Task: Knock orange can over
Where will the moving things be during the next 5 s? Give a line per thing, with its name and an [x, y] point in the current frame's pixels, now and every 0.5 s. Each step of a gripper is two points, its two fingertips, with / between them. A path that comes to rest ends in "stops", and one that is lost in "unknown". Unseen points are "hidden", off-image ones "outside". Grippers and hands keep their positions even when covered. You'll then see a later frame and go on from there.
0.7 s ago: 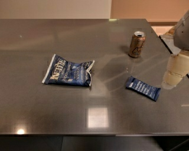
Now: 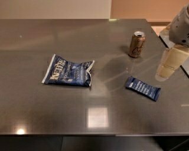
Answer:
orange can: [137, 45] [137, 45] [137, 45] [137, 45] [137, 45] [137, 45] [137, 45] [137, 45] [136, 44] [135, 44] [133, 42]
robot gripper: [160, 79]/[161, 35] [154, 70]/[158, 33] [147, 62]/[155, 31] [142, 55]/[151, 29] [140, 52]/[148, 28] [137, 50]/[144, 31] [135, 49]/[141, 33] [135, 47]/[138, 38] [134, 46]/[136, 39] [134, 44]/[135, 38] [133, 43]/[134, 37]

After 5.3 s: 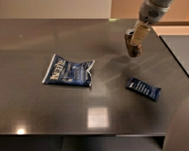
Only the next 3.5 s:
orange can: [133, 42] [131, 46] [126, 49] [125, 52] [124, 54] [125, 54] [125, 54] [120, 55]
robot gripper: [133, 44]/[133, 37] [130, 47]/[130, 40] [126, 51]/[125, 43] [124, 54]/[124, 46] [123, 56]/[123, 48] [123, 57]/[123, 49] [123, 58]/[122, 50] [126, 62]/[123, 48]

